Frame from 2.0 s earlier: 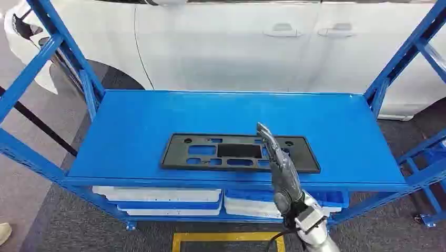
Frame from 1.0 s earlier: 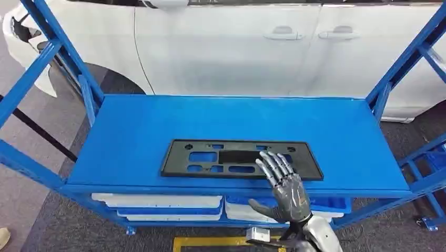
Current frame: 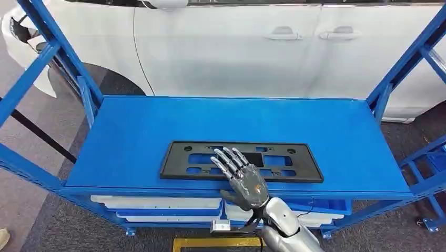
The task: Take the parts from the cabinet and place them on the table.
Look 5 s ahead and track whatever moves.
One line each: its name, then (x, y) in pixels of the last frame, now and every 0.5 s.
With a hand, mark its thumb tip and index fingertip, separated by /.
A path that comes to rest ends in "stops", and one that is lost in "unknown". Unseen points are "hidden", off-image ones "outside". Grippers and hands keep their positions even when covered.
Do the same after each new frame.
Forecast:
black license plate holder: (241, 161) (236, 163) (238, 159) (240, 155) (242, 150) (240, 148) (242, 146) (234, 140) (287, 96) (299, 140) (296, 128)
right robot hand: (222, 192)/(212, 158) (215, 192)/(203, 159) (218, 185)/(204, 153) (221, 177)/(205, 147) (224, 170)/(206, 141) (234, 164)/(229, 151) (236, 162)/(230, 149) (234, 154)/(229, 141) (271, 140)/(283, 130) (278, 182)/(287, 156) (270, 179)/(277, 151)

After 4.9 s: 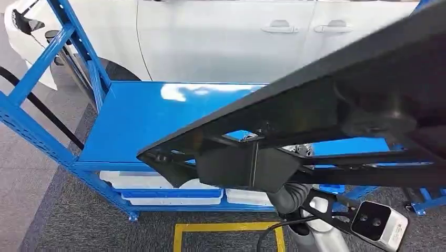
black license plate holder: (296, 129) (296, 125) (254, 101) (234, 123) (229, 136) (232, 143) (236, 150) (241, 141) (242, 124) (245, 114) (245, 117)
right robot hand: (270, 180)/(277, 151) (269, 177)/(276, 149) (238, 156)/(235, 129) (229, 169)/(225, 144) (226, 177)/(220, 152) (227, 181)/(218, 156) (228, 185)/(216, 161) (229, 174)/(215, 150) (228, 163)/(215, 135) (228, 159)/(215, 129) (227, 161)/(213, 131)

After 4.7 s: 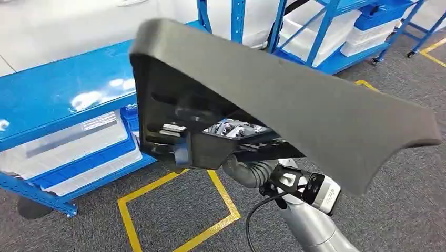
black license plate holder: (247, 111) (244, 121) (241, 132) (241, 132) (232, 124) (228, 120) (230, 117) (236, 118) (244, 119) (245, 117) (244, 112)
right robot hand: (228, 158)/(215, 128) (226, 162)/(213, 133) (225, 166)/(212, 138) (228, 168)/(215, 140) (226, 166)/(217, 139) (223, 165)/(216, 138) (224, 166)/(216, 137) (226, 166)/(217, 137) (230, 168)/(218, 138) (231, 167)/(219, 139) (230, 164)/(220, 136)

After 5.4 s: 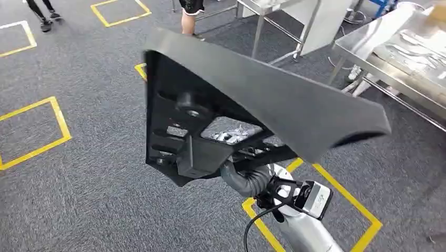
black license plate holder: (240, 113) (214, 112) (181, 111) (174, 108) (178, 106) (173, 107) (169, 110) (167, 112) stops
right robot hand: (226, 164)/(217, 136) (215, 162)/(206, 135) (198, 162)/(193, 136) (191, 160)/(185, 135) (192, 159)/(186, 134) (191, 159)/(186, 134) (191, 162)/(188, 137) (191, 164)/(189, 139) (190, 165)/(189, 139) (189, 167)/(188, 141) (189, 169)/(188, 142)

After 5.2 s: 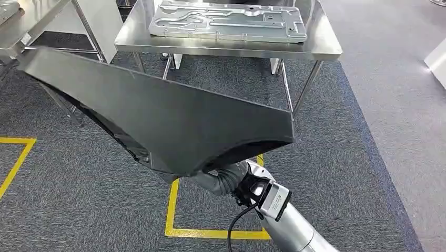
black license plate holder: (166, 115) (172, 116) (174, 117) (178, 117) (182, 115) (185, 113) (188, 114) (192, 116) (196, 116) (202, 113) (206, 114)
right robot hand: (188, 169)/(187, 143) (192, 171)/(191, 144) (195, 171)/(194, 145) (198, 171)/(197, 145) (201, 168)/(200, 142) (205, 163)/(203, 138) (206, 165)/(203, 139) (207, 167)/(203, 140) (208, 167)/(203, 140) (209, 164)/(204, 138) (210, 164)/(203, 137)

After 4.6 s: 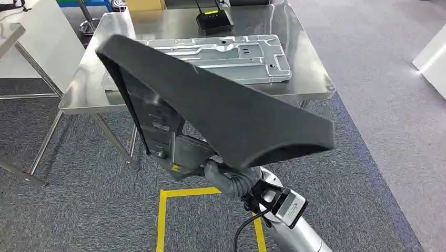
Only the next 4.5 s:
black license plate holder: (203, 113) (207, 115) (209, 115) (210, 115) (237, 105) (275, 52) (256, 60) (227, 91) (234, 112) (246, 119)
right robot hand: (210, 164)/(204, 137) (210, 164)/(203, 137) (210, 164)/(203, 136) (210, 164)/(203, 136) (223, 158)/(220, 129) (279, 78)/(279, 52) (260, 74)/(256, 56) (227, 98)/(218, 87) (231, 120)/(221, 108) (228, 129)/(214, 106)

